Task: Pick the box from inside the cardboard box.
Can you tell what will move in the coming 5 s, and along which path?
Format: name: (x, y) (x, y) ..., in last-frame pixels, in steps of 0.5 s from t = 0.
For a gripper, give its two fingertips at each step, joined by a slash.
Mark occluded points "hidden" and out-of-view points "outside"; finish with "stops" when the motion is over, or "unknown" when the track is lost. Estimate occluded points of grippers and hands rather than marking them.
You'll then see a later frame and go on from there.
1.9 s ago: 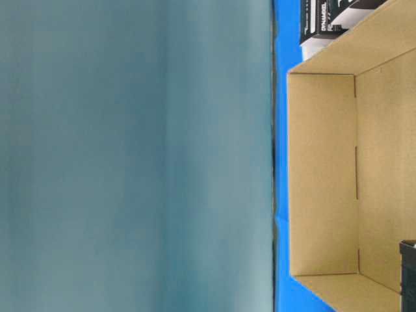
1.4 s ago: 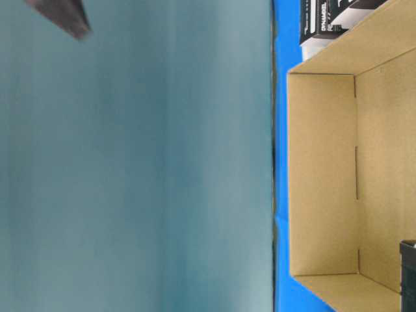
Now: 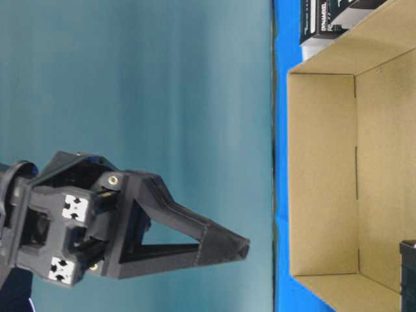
small black Dynamixel box: (410, 277) (410, 277) (410, 277) (410, 277) (410, 277) (408, 276) (397, 273) (387, 269) (380, 266) stops
robot's right gripper: (234, 262)/(234, 262) (272, 288)/(272, 274) outside/(321, 278) outside/(380, 288) outside/(405, 292) outside/(399, 280) (395, 311)/(369, 265) (359, 292)/(343, 253) (350, 288)/(336, 250) (275, 298)/(277, 261) (77, 261)/(114, 245)

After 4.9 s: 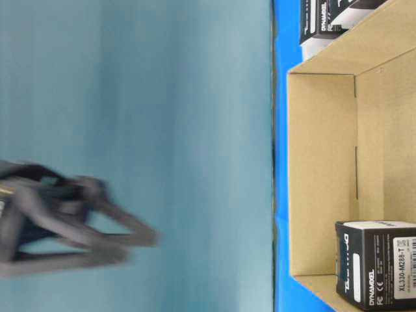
small black Dynamixel box: (378, 265) (378, 265) (378, 265) (378, 265) (378, 265) (378, 265) (378, 265) (377, 265) (310, 255) (157, 229) (51, 179)
robot's right gripper: (102, 268)/(139, 249) (58, 268)/(95, 252) (212, 275)/(206, 258) (328, 260)/(294, 247) (364, 276)/(322, 258) (379, 279)/(333, 262) (406, 282)/(354, 264) (400, 283)/(367, 271) (326, 272)/(304, 260) (137, 242)/(141, 235) (1, 183)/(26, 184)

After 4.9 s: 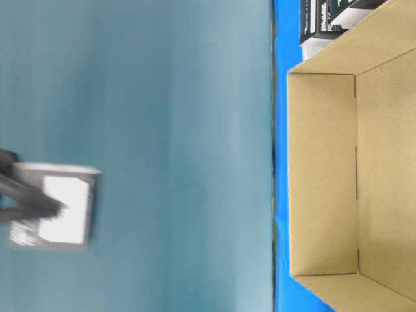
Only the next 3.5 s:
small black Dynamixel box: (55, 207) (37, 74) hidden hidden hidden hidden hidden hidden
robot's right gripper: (27, 212)/(48, 210) (19, 74)/(46, 87) outside outside outside outside outside outside

